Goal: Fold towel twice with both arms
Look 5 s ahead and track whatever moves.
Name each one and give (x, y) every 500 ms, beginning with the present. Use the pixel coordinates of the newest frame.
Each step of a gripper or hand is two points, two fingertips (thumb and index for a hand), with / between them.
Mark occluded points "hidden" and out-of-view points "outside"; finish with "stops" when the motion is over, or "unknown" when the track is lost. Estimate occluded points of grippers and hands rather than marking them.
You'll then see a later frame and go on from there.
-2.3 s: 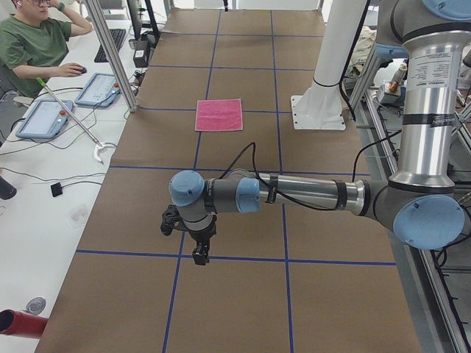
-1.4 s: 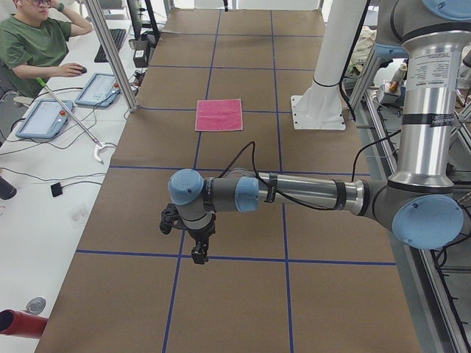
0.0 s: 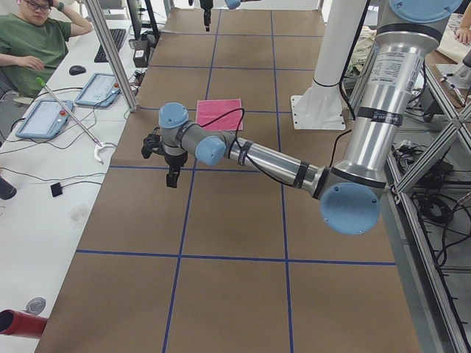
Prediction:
hand on the left: (38, 62)/(44, 68) (23, 86)/(27, 93) (13, 103)/(17, 111) (16, 102)/(21, 109) stops
robot's left gripper: (174, 186)/(181, 167) (199, 147)/(196, 129) (217, 124)/(211, 108) (225, 124)/(219, 108) (225, 124)/(220, 108) (225, 123)/(220, 107) (225, 123)/(220, 108) (225, 124)/(220, 108) (225, 123)/(220, 108) (225, 123)/(220, 107) (229, 123)/(224, 107)
robot's right gripper: (209, 32)/(211, 24) (211, 39)/(213, 33) (218, 50)/(220, 46) (229, 73)/(233, 68) (240, 89)/(243, 84) (238, 100)/(242, 94) (237, 104)/(241, 98) (237, 103)/(239, 100) (238, 102)/(238, 101) (236, 98)/(236, 98) (232, 94)/(232, 94)

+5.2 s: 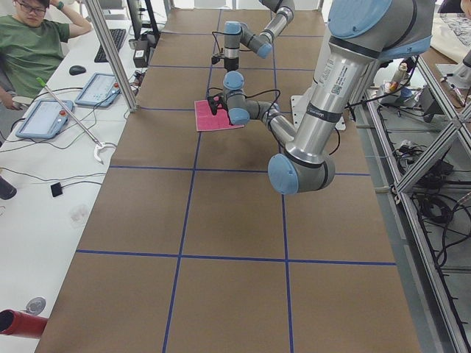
robot's left gripper: (231, 123)/(226, 108) (235, 124)/(230, 109) (236, 122)/(231, 108) (239, 121)/(233, 107) (242, 121)/(236, 107) (242, 118)/(236, 105) (242, 119)/(236, 106) (244, 118)/(238, 105) stops
robot's right gripper: (231, 93)/(231, 93) (229, 90)/(229, 90) (225, 88)/(225, 88) (223, 86)/(223, 86) stops

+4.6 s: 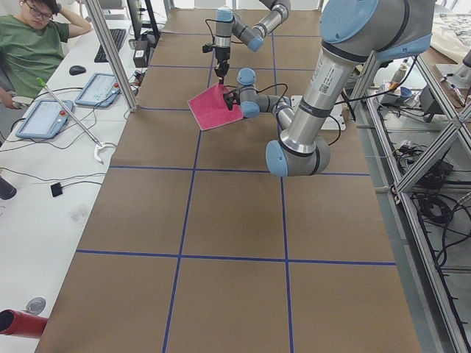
robot's left gripper: (245, 117)/(240, 104) (245, 116)/(240, 104) (245, 116)/(240, 104) (244, 117)/(239, 105) (244, 118)/(239, 106) (243, 114)/(241, 110) (239, 108)/(239, 108) (234, 103)/(234, 103) (230, 103)/(230, 103) (225, 109)/(225, 109) (218, 113)/(218, 112)
robot's right gripper: (222, 84)/(222, 84) (222, 84)/(222, 84) (222, 85)/(223, 85) (223, 85)/(223, 85) (222, 84)/(223, 84) (222, 84)/(222, 84) (223, 84)/(223, 84) (233, 82)/(233, 82) (235, 86)/(235, 86) (220, 88)/(221, 88) (213, 90)/(213, 90)

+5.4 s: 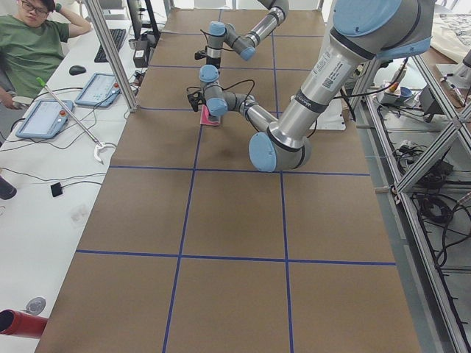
pink and grey towel: (211, 112) (211, 112) (210, 113) (210, 113) (209, 113) (209, 113) (209, 113) (213, 113) (222, 115) (230, 117) (235, 119)
robot's left gripper: (212, 114)/(212, 114) (211, 115)/(210, 115) (212, 117)/(209, 111) (211, 119)/(204, 105) (201, 117)/(194, 103) (196, 115)/(188, 100) (195, 114)/(187, 100) (193, 114)/(185, 100) (189, 114)/(182, 99) stops
robot's right gripper: (211, 90)/(211, 90) (210, 90)/(210, 90) (209, 90)/(212, 89) (206, 89)/(214, 86) (209, 92)/(219, 87) (215, 96)/(224, 90) (218, 97)/(224, 93) (221, 94)/(221, 94) (234, 91)/(234, 91) (253, 102)/(253, 102) (249, 113)/(249, 113)

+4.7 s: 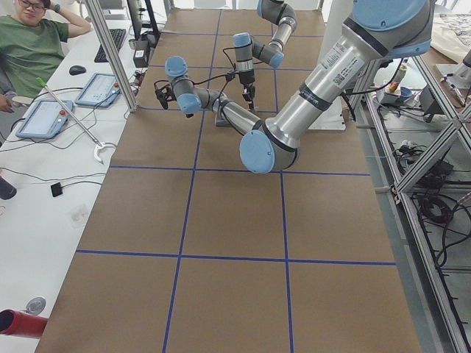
robot's left gripper: (189, 116)/(181, 101) (190, 116)/(182, 101) (190, 117)/(182, 102) (201, 114)/(192, 99) (228, 115)/(220, 102) (255, 127)/(247, 113) (259, 130)/(252, 117) (260, 133)/(253, 121) (258, 129)/(256, 124) (259, 115)/(259, 115) (246, 103)/(245, 102)
robot's right gripper: (252, 108)/(252, 108) (248, 115)/(249, 114) (241, 105)/(245, 103) (223, 83)/(228, 81) (212, 73)/(217, 71) stops

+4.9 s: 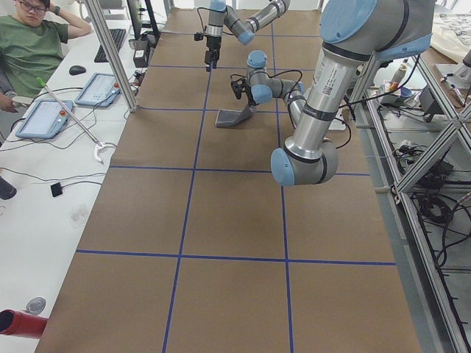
pink and grey towel: (235, 117) (229, 119) (224, 120) (220, 122) (219, 122) (218, 123) stops
robot's left gripper: (251, 104)/(251, 104) (230, 104)/(229, 103) (219, 114)/(218, 113) (214, 115)/(213, 114) (213, 112)/(212, 112) (211, 117)/(210, 117) (212, 122)/(210, 119) (212, 123)/(205, 110) (210, 124)/(203, 111) (207, 128)/(199, 115) (196, 124)/(188, 110)
robot's right gripper: (209, 72)/(215, 69) (209, 72)/(215, 69) (209, 72)/(215, 69) (209, 72)/(214, 69) (208, 72)/(214, 69) (208, 72)/(214, 69) (208, 72)/(214, 69) (206, 71)/(212, 68) (205, 70)/(211, 67) (204, 69)/(210, 66) (202, 66)/(208, 63)

